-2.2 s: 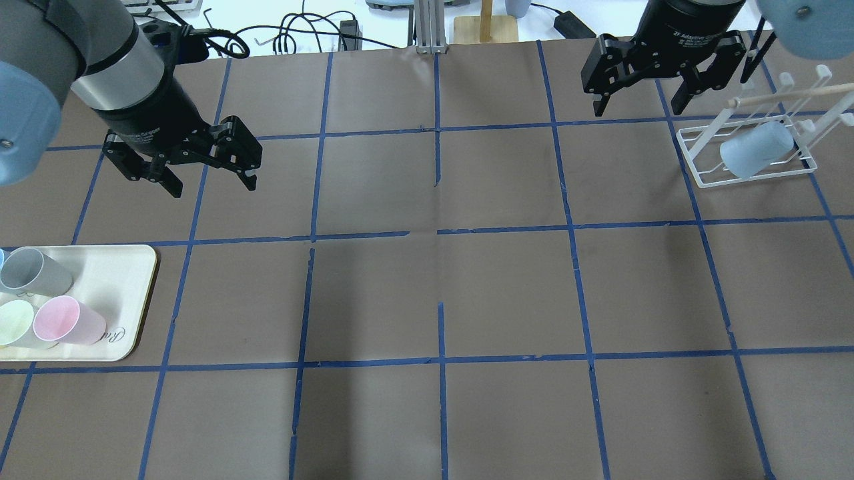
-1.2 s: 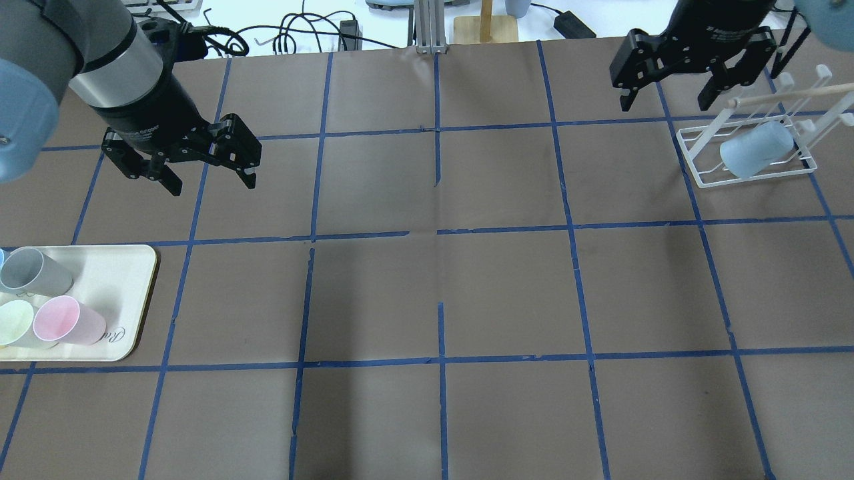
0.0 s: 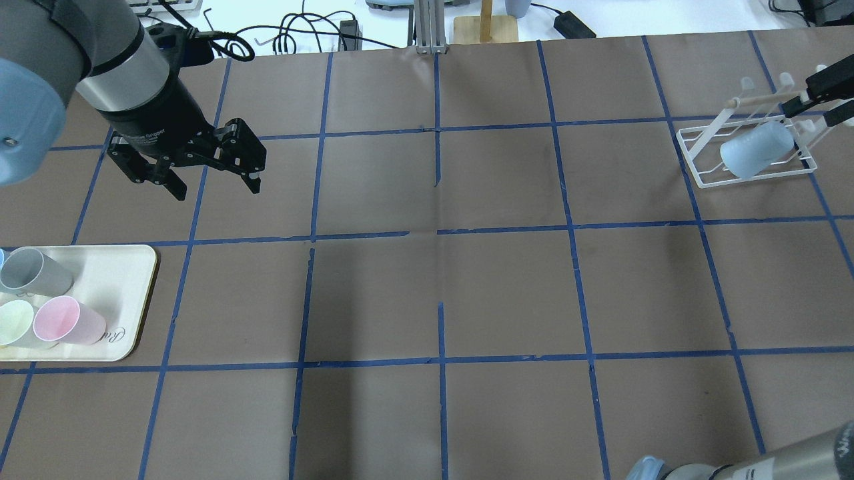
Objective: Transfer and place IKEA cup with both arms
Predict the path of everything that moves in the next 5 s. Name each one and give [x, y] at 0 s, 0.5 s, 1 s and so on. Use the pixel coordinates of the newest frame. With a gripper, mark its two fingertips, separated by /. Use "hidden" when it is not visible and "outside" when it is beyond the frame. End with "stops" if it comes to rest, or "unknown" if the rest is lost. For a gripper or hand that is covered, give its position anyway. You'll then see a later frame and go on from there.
light blue cup: [757, 148] [757, 148] [757, 148] [757, 148] [757, 148] [757, 148] [755, 149] [756, 147] [776, 138] [804, 118] [787, 79]
robot's left gripper: [187, 194]/[254, 187] [191, 196]/[257, 189] [191, 204]/[258, 198] [188, 204]/[254, 197] [186, 204]/[253, 198] [187, 205]/[253, 199] [188, 207]/[254, 201] [187, 208]/[254, 202] [186, 208]/[253, 201] [187, 204]/[253, 198] [244, 191]/[302, 173]
robot's right gripper: [788, 111]/[827, 120] [778, 114]/[818, 129] [765, 129]/[802, 146] [765, 136]/[802, 152] [760, 139]/[795, 157] [758, 133]/[795, 151] [753, 130]/[786, 149] [754, 134]/[780, 148] [773, 128]/[800, 140] [805, 105]/[837, 116] [821, 64]/outside

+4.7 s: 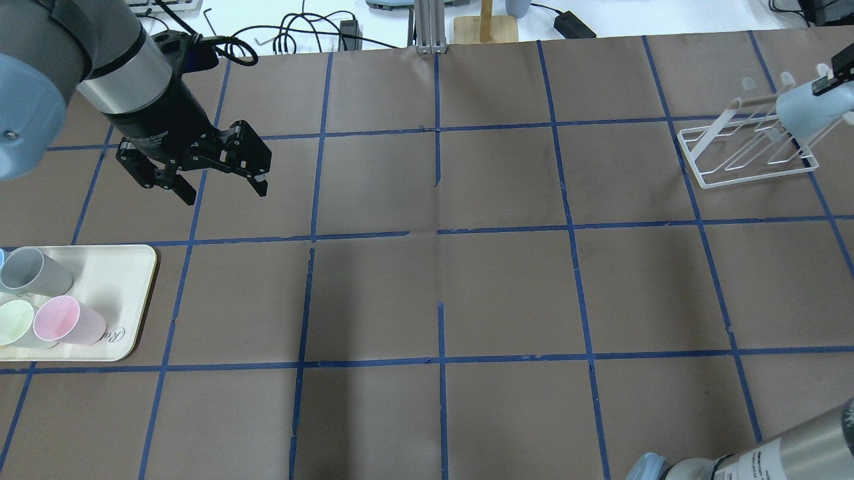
light blue cup: [815, 107] [766, 59] [621, 38] [520, 44] [469, 78] [431, 85] [418, 88] [410, 92] [418, 101] [401, 102] [397, 103]
robot's left gripper: [197, 199]/[262, 191] [286, 185]/[338, 157] [353, 170]/[384, 117] [373, 142]/[380, 73] [362, 95]/[349, 17] [376, 90]/[358, 11] [386, 100]/[369, 22] [401, 95]/[382, 15] [413, 87]/[393, 10] [411, 80]/[392, 11] [406, 80]/[387, 11]
robot's right gripper: [818, 90]/[851, 101] [777, 42]/[812, 53] [614, 16]/[644, 34] [520, 23]/[542, 44] [472, 61]/[494, 83] [436, 62]/[461, 89] [421, 64]/[447, 92] [412, 68]/[439, 95] [412, 60]/[449, 100] [420, 59]/[458, 98] [433, 65]/[473, 100]

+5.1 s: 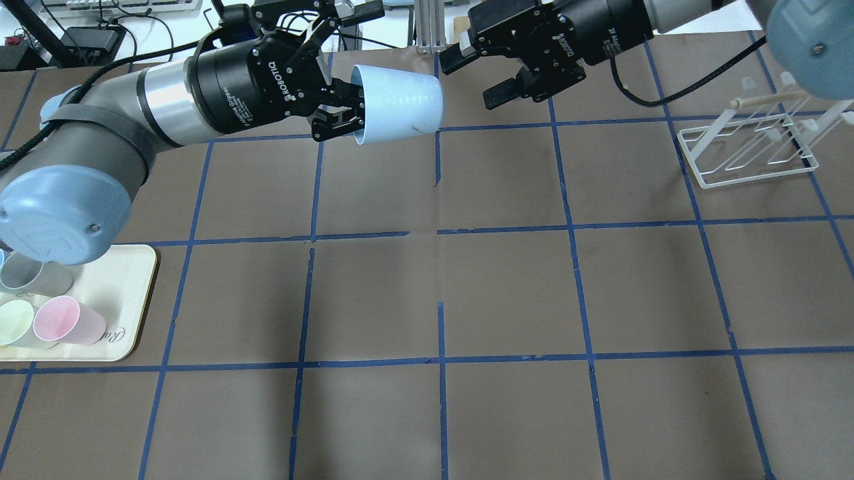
light blue cup: [396, 103] [381, 83] [363, 77] [310, 125] [233, 183] [139, 231] [109, 243] [80, 254] [74, 265] [90, 273] [92, 273]
robot's left gripper: [404, 79]/[384, 10] [372, 55]/[358, 11] [358, 47]/[357, 44] [316, 100]/[316, 97] [251, 167]/[252, 166] [164, 220]/[166, 219] [113, 231]/[114, 231] [82, 254]/[84, 254] [90, 259]/[92, 259] [101, 265]/[104, 265] [80, 262]/[119, 266]
robot's right gripper: [444, 66]/[484, 101] [534, 84]/[582, 103] [664, 114]/[736, 104] [648, 117]/[721, 107] [587, 126]/[656, 115] [590, 123]/[659, 115] [596, 127]/[666, 121] [600, 129]/[672, 125] stops

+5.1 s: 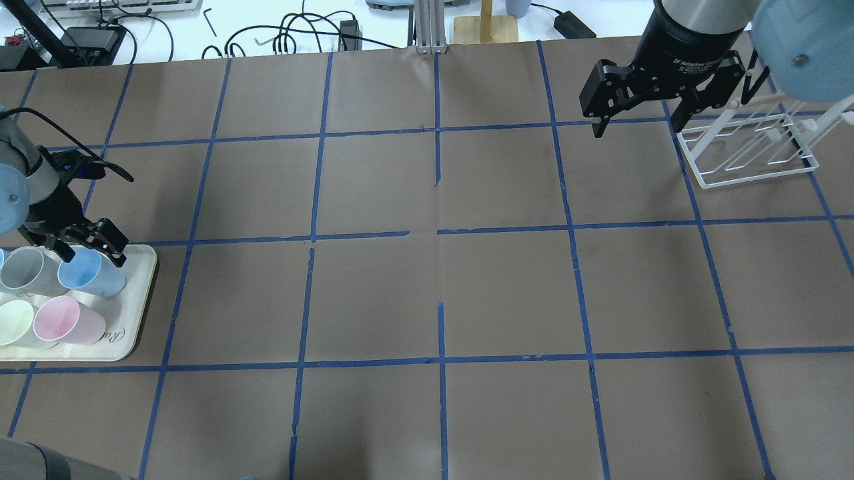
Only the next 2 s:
robot's left gripper: [72, 258]/[120, 262] [81, 216]/[134, 212] [146, 185]/[206, 186] [190, 192]/[255, 196] [187, 198]/[254, 203]

